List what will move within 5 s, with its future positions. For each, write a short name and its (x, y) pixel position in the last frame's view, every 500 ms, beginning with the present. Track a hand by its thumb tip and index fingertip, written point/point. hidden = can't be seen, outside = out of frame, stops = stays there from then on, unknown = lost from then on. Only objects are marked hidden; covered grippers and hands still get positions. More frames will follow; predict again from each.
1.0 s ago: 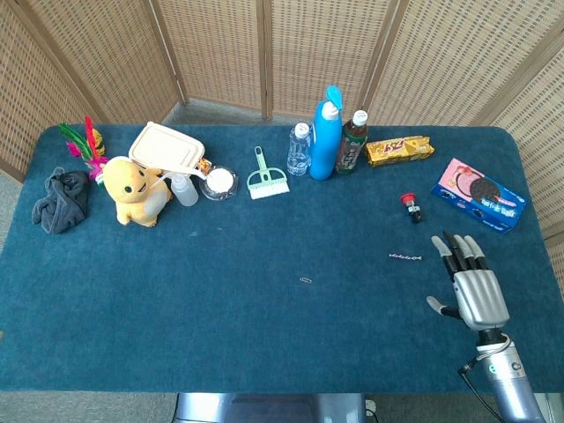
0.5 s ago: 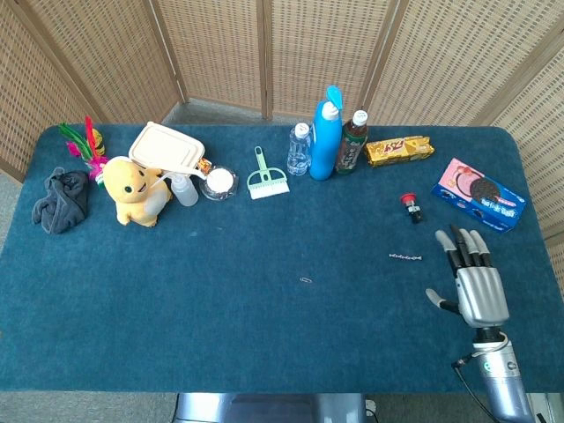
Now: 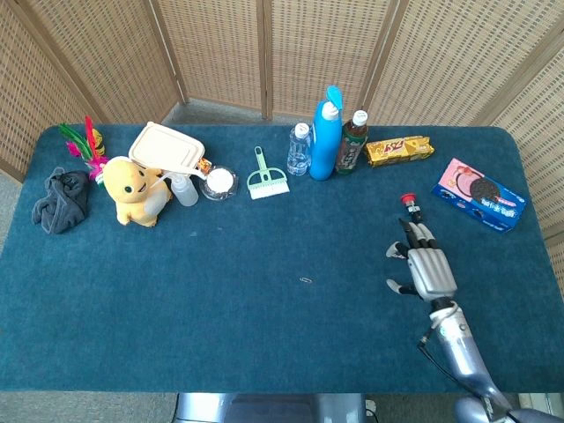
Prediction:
thin silver beaded metal rod: (405, 256) (405, 256) (405, 256) (405, 257) (405, 257) (405, 258) (406, 258) (399, 258) (348, 270) (300, 271) (286, 262)
right robot hand: (388, 281)/(388, 256) (381, 262)/(381, 244) (389, 263)/(389, 249) (393, 263)/(393, 252) (395, 261)/(395, 253) (396, 260)/(396, 254) (397, 259)/(397, 254) (389, 259)/(390, 254) (338, 271)/(338, 266) (293, 270)/(293, 265) (280, 261)/(279, 256)

